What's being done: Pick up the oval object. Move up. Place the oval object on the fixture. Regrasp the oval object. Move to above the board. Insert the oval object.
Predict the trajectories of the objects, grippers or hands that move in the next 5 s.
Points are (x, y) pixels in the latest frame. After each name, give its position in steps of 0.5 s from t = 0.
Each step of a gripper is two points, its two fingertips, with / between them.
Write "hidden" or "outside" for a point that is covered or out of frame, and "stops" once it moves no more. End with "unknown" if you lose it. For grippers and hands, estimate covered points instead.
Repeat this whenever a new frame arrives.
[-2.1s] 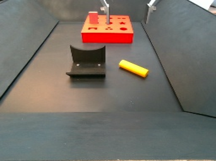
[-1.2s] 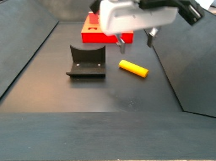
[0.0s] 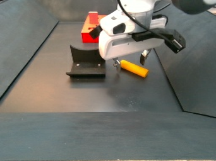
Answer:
yellow oval peg: (134, 69) (134, 68) (134, 68) (135, 68) (134, 67) (133, 65) (134, 58) (135, 46) (137, 34) (137, 23) (132, 16)
gripper: (120, 71)/(140, 64) (121, 72)/(141, 67) (124, 73)/(143, 68) (129, 71)/(138, 69) (128, 71)/(137, 69) (127, 72)/(136, 69) (128, 61)/(137, 60) (129, 50)/(139, 49) (130, 37)/(141, 36) (133, 22)/(145, 21) (123, 19)/(135, 18)

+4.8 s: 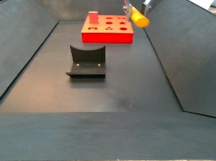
yellow oval peg: (137, 16) (124, 15) (111, 14) (102, 14) (94, 13) (88, 12) (88, 21) (88, 39) (88, 53) (87, 58) (87, 58)
gripper: (128, 20)/(140, 19) (115, 18)/(128, 18) (105, 18)/(117, 17) (95, 17)/(107, 17) (87, 16)/(100, 16) (80, 14)/(93, 14) (81, 20)/(94, 20) (82, 41)/(93, 40) (82, 55)/(93, 55) (73, 48)/(98, 48) (70, 31)/(97, 30)

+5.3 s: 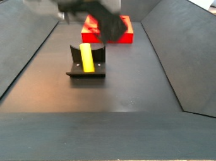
gripper: (69, 20)/(97, 19) (71, 3)/(99, 1) (71, 6)/(99, 3) (71, 7)/(99, 4) (71, 7)/(100, 4) (71, 5)/(101, 3) (71, 8)/(101, 6) (75, 31)/(102, 29) (77, 47)/(102, 45) (76, 55)/(101, 53) (83, 54)/(94, 53)

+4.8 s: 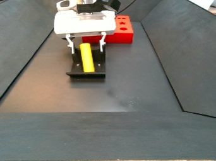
yellow oval peg: (87, 58) (89, 51) (91, 31) (92, 11) hidden hidden hidden hidden hidden hidden hidden
gripper: (76, 55)/(101, 53) (84, 46)/(96, 45) (85, 27)/(97, 26) (85, 2)/(99, 2) outside outside outside outside outside outside outside

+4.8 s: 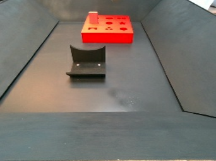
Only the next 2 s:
yellow oval peg: hidden (112, 3) (111, 4) (110, 7) (109, 9)
gripper: outside outside outside (105, 3)/(113, 4) (106, 4)/(113, 5)

